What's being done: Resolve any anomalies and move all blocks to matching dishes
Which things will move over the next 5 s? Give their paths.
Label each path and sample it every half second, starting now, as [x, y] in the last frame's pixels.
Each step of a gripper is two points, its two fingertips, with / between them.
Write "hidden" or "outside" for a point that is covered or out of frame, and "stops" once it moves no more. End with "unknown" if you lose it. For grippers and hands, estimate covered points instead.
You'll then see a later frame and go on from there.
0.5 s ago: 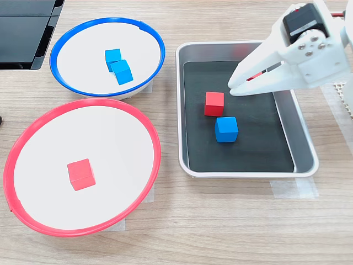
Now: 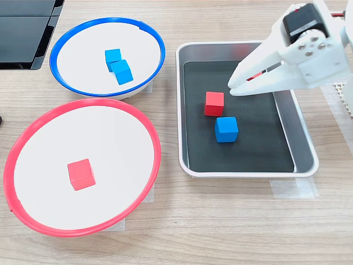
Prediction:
blue cube: [226, 129] [226, 129] [226, 129] [226, 129] [216, 111] [200, 81] [134, 47] [128, 62] stops
red cube: [214, 104] [214, 104] [214, 104] [214, 104] [214, 104] [214, 104] [214, 104] [214, 104] [214, 104] [211, 103] [189, 94]
blue cube: [114, 60] [114, 60] [114, 60] [114, 60] [114, 60] [114, 60] [113, 60] [108, 61] stops
blue cube: [122, 72] [122, 72] [122, 72] [122, 72] [122, 72] [122, 72] [120, 73] [113, 75] stops
gripper: [237, 77]/[237, 77] [237, 77]/[237, 77] [237, 77]/[237, 77] [245, 89]/[232, 84] [235, 125]/[220, 126] [210, 90]/[209, 90] [141, 48]/[138, 47] [180, 35]/[156, 33] [226, 78]/[204, 81] [224, 106]/[215, 108] [193, 97]/[191, 97]

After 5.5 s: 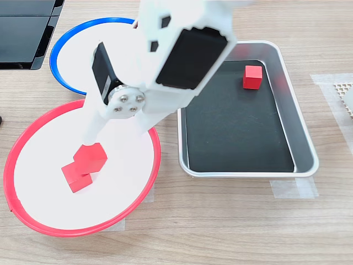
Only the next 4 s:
red cube: [90, 158] [104, 152] stops
red cube: [252, 77] [252, 77] [252, 77] [252, 77] [252, 73] [149, 109] [112, 154] [115, 174] [115, 174]
red cube: [77, 176] [73, 177] [73, 177] [73, 177] [73, 177] [73, 177] [68, 176] [64, 176] [64, 176]
gripper: [123, 138]/[105, 139] [214, 71]/[194, 77] [261, 65]/[246, 78] [251, 60]/[246, 76] [251, 65]/[249, 70] [162, 85]/[161, 85] [100, 148]/[80, 152] [123, 78]/[123, 78] [223, 69]/[223, 69]

